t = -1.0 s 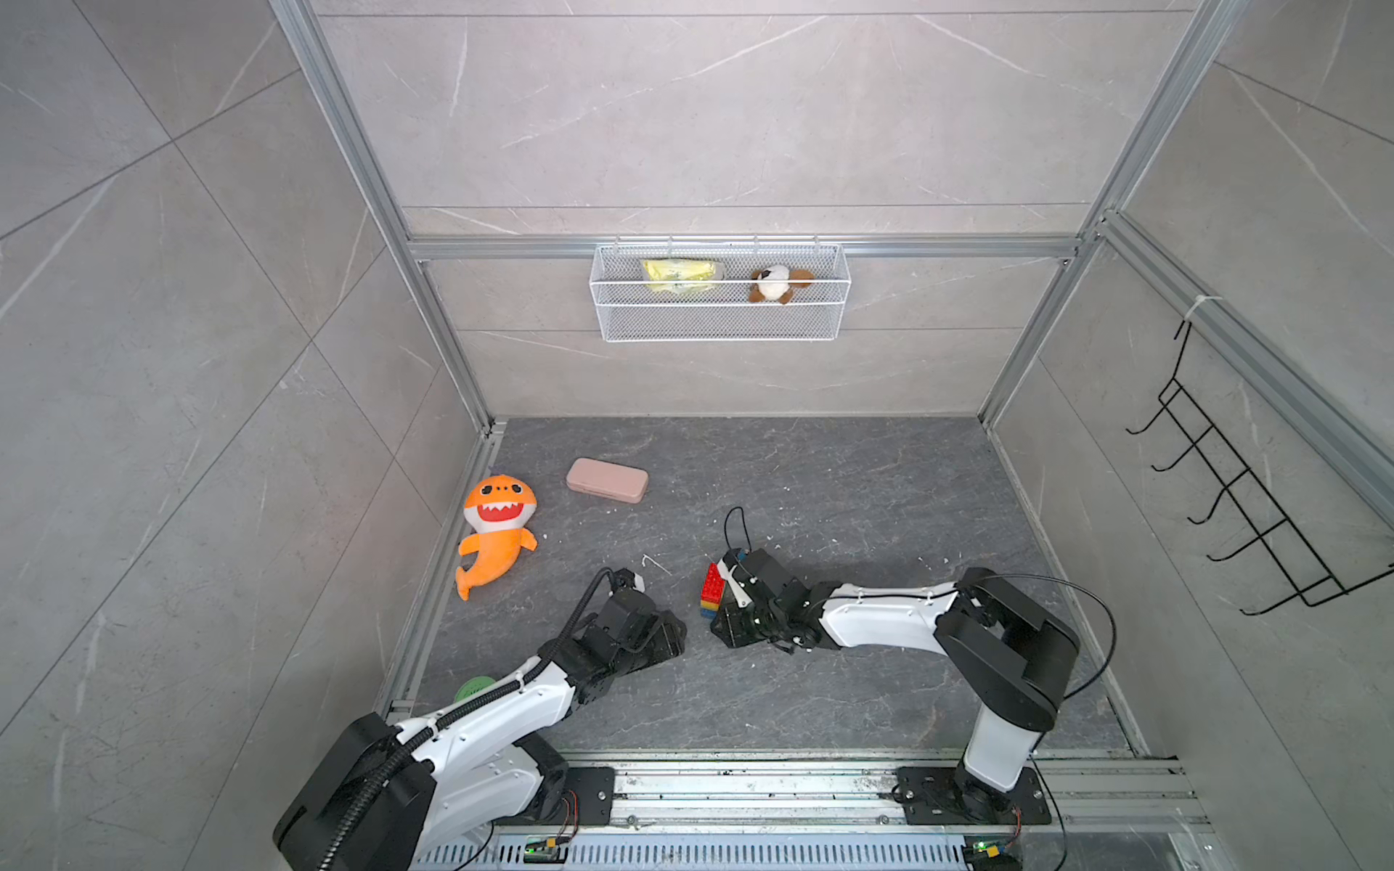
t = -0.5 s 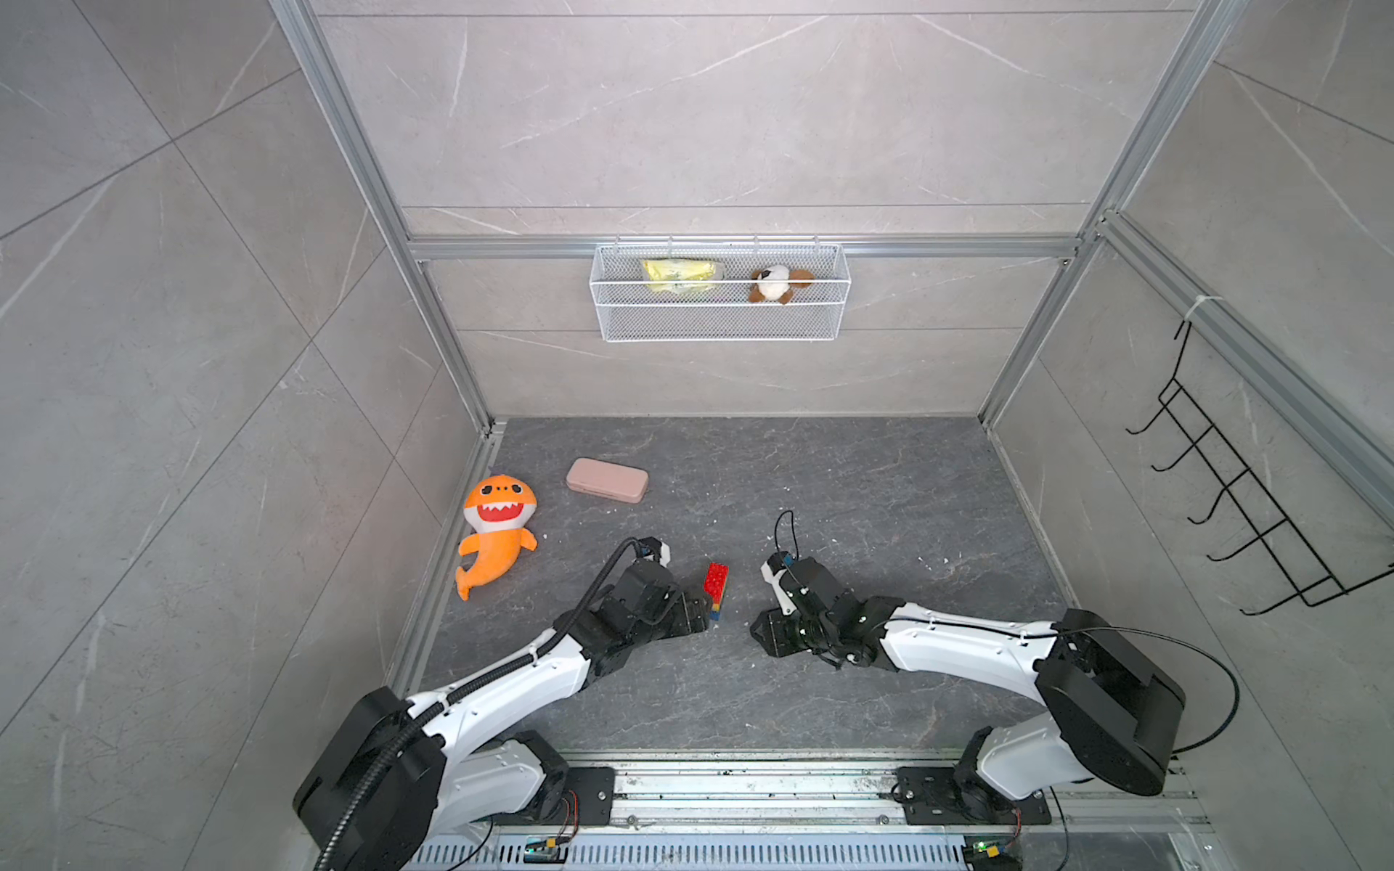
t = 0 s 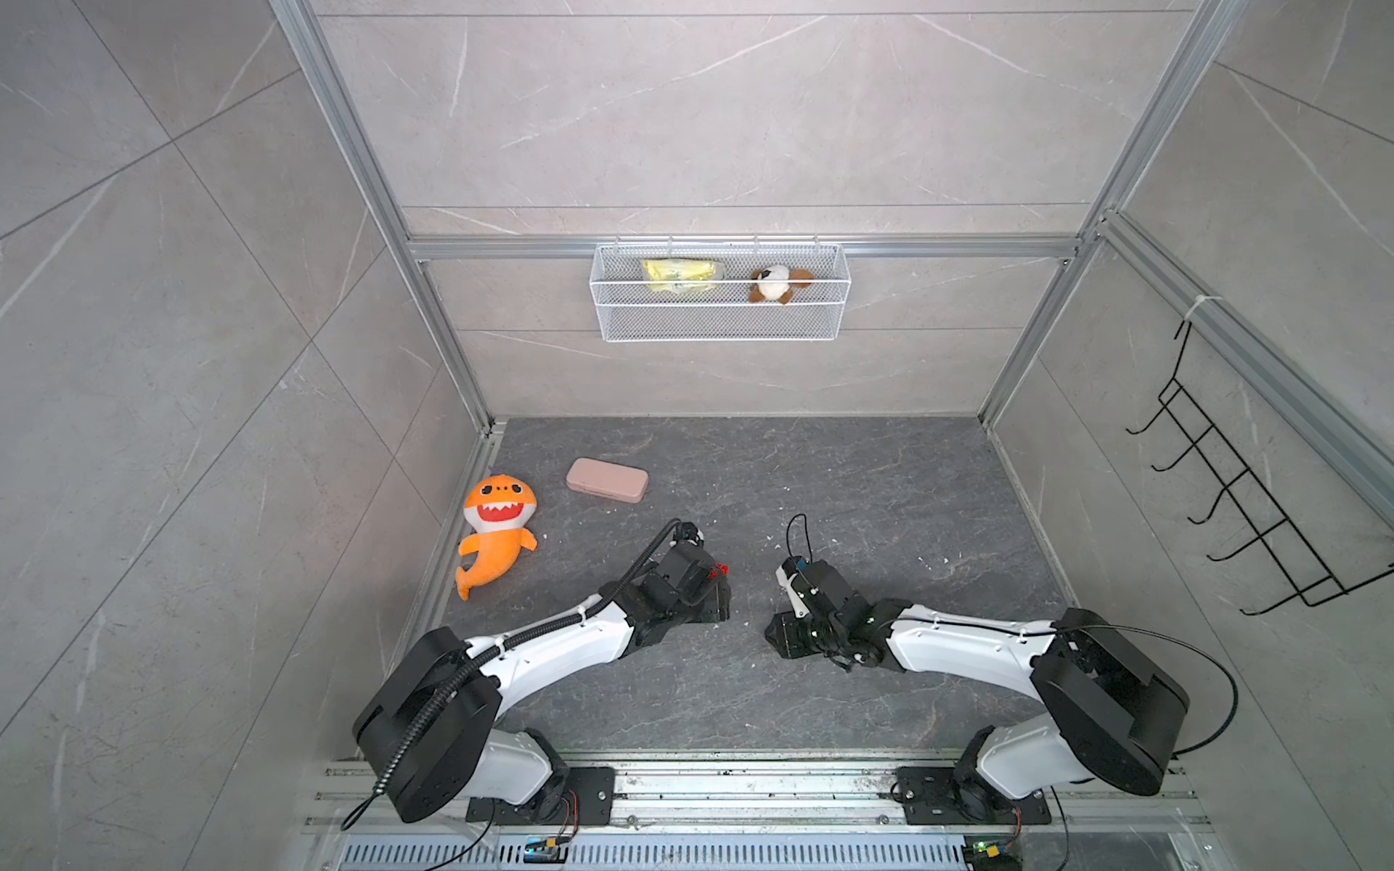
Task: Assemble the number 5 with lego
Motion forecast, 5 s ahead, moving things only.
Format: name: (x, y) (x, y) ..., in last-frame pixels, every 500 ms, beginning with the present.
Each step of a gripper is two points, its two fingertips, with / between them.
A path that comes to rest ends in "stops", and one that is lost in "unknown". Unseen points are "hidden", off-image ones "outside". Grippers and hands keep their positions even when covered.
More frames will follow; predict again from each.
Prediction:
multicolored lego brick stack: (714, 592) (714, 592) (711, 592) (704, 590) (697, 590) (696, 592) (695, 594) (695, 600) (695, 610) (695, 621) (696, 627)
left gripper: (725, 618)/(728, 581) (723, 618)/(723, 579) (717, 618)/(717, 579) (701, 618)/(701, 580) (689, 622)/(687, 586) (679, 639)/(679, 610) (670, 655)/(672, 633) (666, 661)/(669, 642) (666, 661)/(669, 641) (667, 658)/(669, 639) (674, 645)/(674, 629)
right gripper: (764, 634)/(773, 618) (767, 631)/(775, 616) (767, 631)/(775, 616) (766, 631)/(775, 616) (758, 626)/(766, 610) (734, 596)/(743, 581) (711, 567)/(719, 552) (704, 566)/(713, 551) (709, 584)/(717, 571) (712, 605)/(721, 592) (719, 625)/(727, 612)

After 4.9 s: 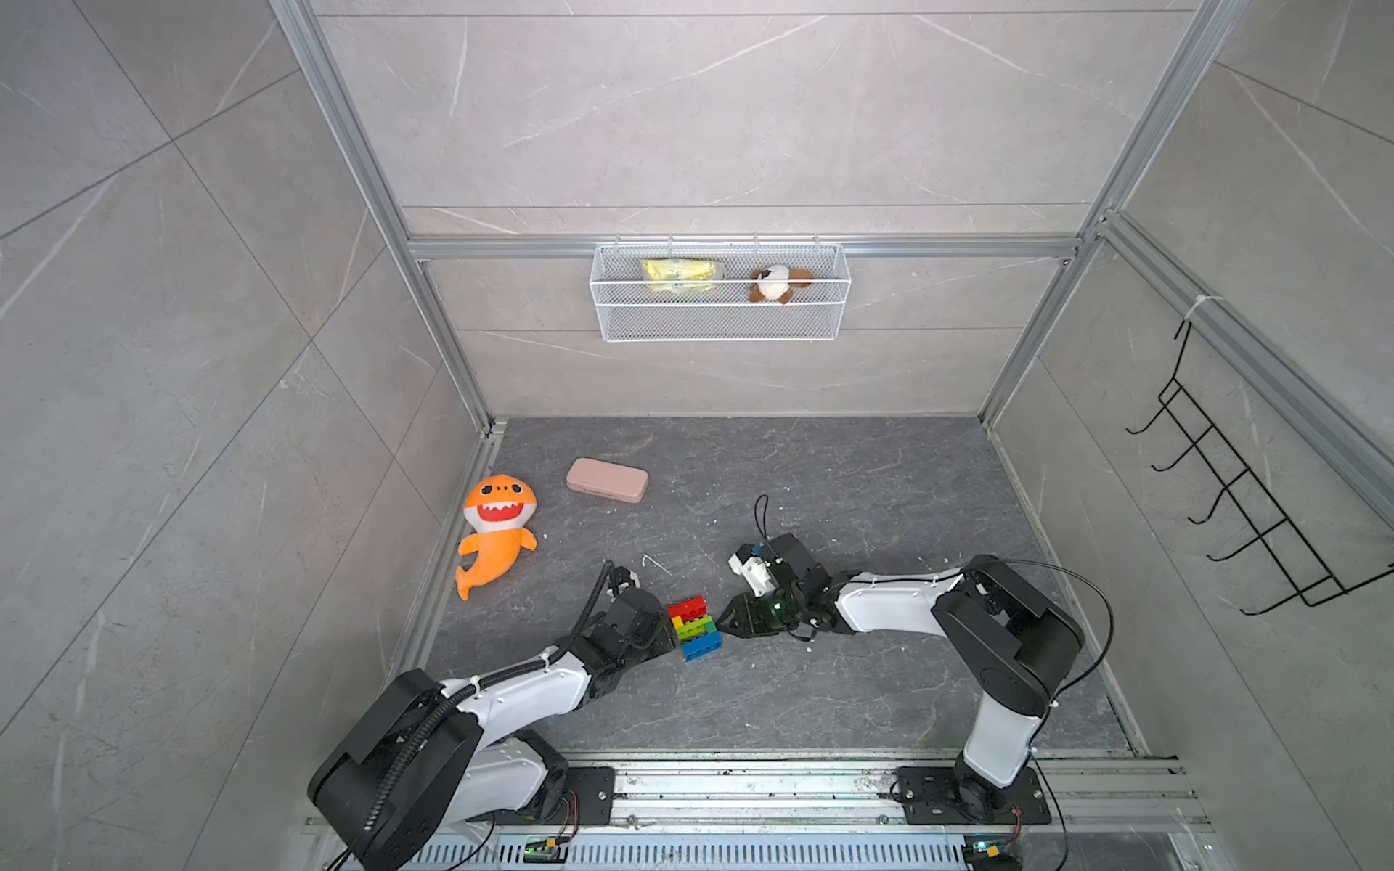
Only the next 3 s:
left gripper: (673, 647)/(673, 631) (677, 638)/(677, 621) (664, 628)/(659, 602) (650, 618)/(641, 584) (620, 591)/(613, 551) (589, 579)/(583, 541) (586, 581)/(579, 548)
right gripper: (717, 625)/(725, 612) (728, 625)/(736, 612) (745, 619)/(745, 601) (762, 614)/(754, 590) (813, 583)/(809, 550) (860, 568)/(857, 535) (876, 572)/(876, 540)

